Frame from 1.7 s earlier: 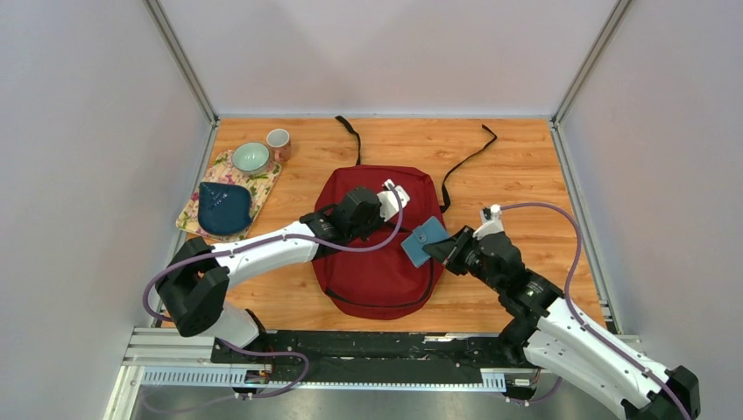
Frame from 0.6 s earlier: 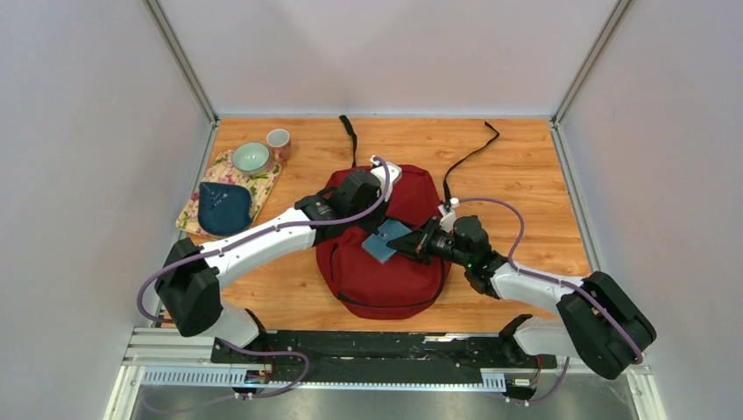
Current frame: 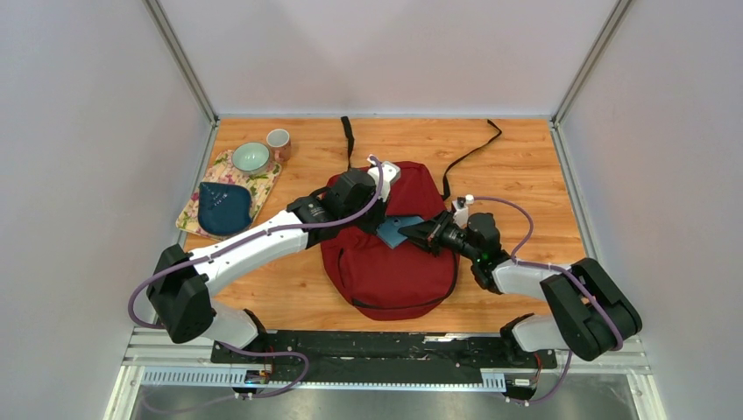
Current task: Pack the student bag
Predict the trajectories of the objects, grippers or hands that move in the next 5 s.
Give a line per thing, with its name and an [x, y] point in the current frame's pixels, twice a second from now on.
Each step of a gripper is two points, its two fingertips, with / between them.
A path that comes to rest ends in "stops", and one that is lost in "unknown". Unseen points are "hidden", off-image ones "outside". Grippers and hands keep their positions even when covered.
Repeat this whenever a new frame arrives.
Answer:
right gripper: [398, 230]/[403, 234] [395, 220]/[399, 226] [390, 213]/[395, 219] [387, 210]/[393, 216] [386, 210]/[395, 217] [384, 210]/[392, 217] [387, 210]/[396, 218] [391, 209]/[399, 218] [387, 210]/[396, 219] [401, 211]/[411, 221] [410, 211]/[419, 221]

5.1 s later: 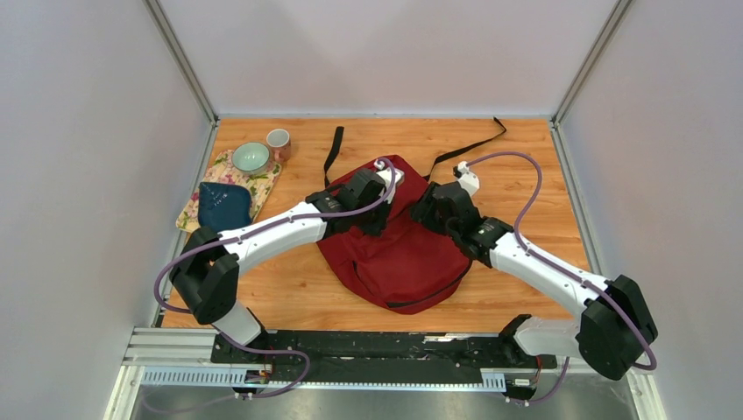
left gripper: [374, 236]/[378, 233] [374, 236]/[378, 233] [373, 236]/[377, 233] [369, 235]/[380, 227] [375, 229]/[391, 220] [386, 222]/[403, 216] [389, 225]/[404, 221] [397, 212]/[412, 208] [403, 200]/[419, 196] [391, 221]/[405, 217] [372, 216]/[390, 208]
right gripper: [410, 210]/[418, 220] [411, 206]/[420, 217] [413, 210]/[421, 220] [421, 214]/[427, 223] [425, 216]/[430, 225] [426, 217]/[431, 226] [426, 217]/[431, 226] [426, 218]/[431, 227] [426, 218]/[432, 227] [426, 216]/[432, 226] [421, 205]/[432, 217]

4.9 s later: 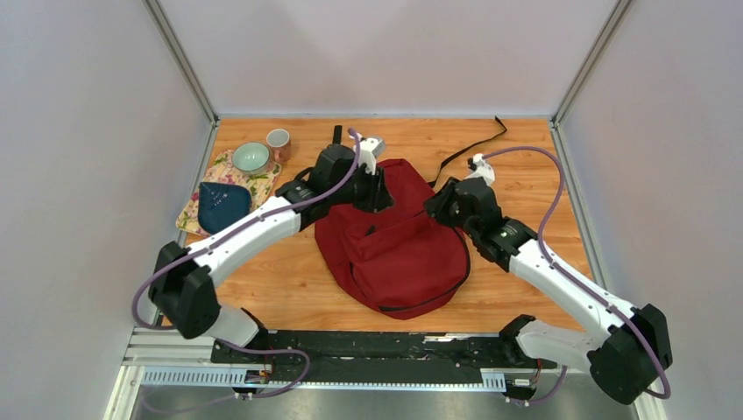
left gripper: [375, 212]/[394, 205] [351, 236]/[365, 222] [337, 257]/[348, 240] [345, 249]/[334, 226] [348, 243]/[322, 217] [348, 243]/[320, 219] [355, 244]/[324, 220] [358, 240]/[325, 216] stops
right gripper: [423, 205]/[433, 217] [414, 205]/[423, 215] [400, 208]/[415, 217] [393, 215]/[416, 198] [389, 220]/[416, 187] [387, 223]/[414, 189] [383, 223]/[408, 188] [377, 221]/[400, 185] [371, 226]/[391, 189] [369, 227]/[387, 192] [368, 226]/[385, 192]

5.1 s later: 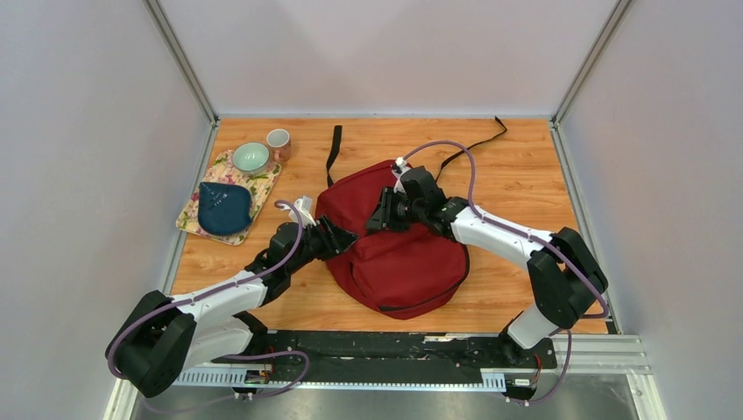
left gripper: [356, 238]/[325, 216] [356, 238]/[325, 216] [356, 237]/[325, 216] [353, 239]/[347, 234] [344, 241]/[345, 236] [341, 246]/[342, 234] [357, 244]/[325, 221] [359, 249]/[326, 225] [353, 251]/[342, 241] [345, 255]/[348, 251] [336, 261]/[340, 256]
right gripper: [367, 225]/[384, 191] [365, 230]/[382, 197] [366, 230]/[376, 214] [367, 231]/[372, 226] [371, 227]/[374, 222] [373, 226]/[376, 221] [373, 225]/[376, 221] [373, 226]/[376, 221] [376, 227]/[379, 222] [390, 222]/[393, 218] [410, 219]/[413, 214]

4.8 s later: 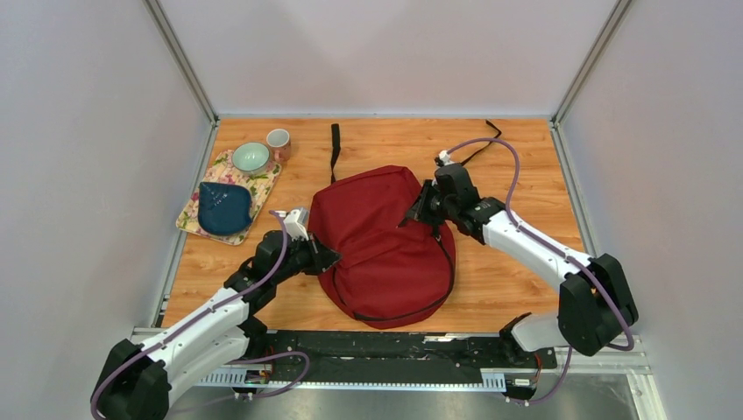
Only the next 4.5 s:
left gripper: [337, 260]/[340, 256] [335, 262]/[339, 256] [337, 264]/[330, 246] [332, 265]/[311, 235] [338, 274]/[317, 244] [353, 257]/[334, 224] [353, 245]/[336, 210] [332, 246]/[317, 215] [317, 248]/[305, 219] [310, 249]/[299, 220]
right gripper: [405, 217]/[409, 212] [419, 223]/[422, 218] [431, 227]/[442, 210] [436, 241]/[456, 206] [432, 255]/[457, 221] [424, 262]/[450, 229] [437, 243]/[460, 212] [460, 238]/[483, 206] [470, 234]/[495, 202] [470, 224]/[499, 196]

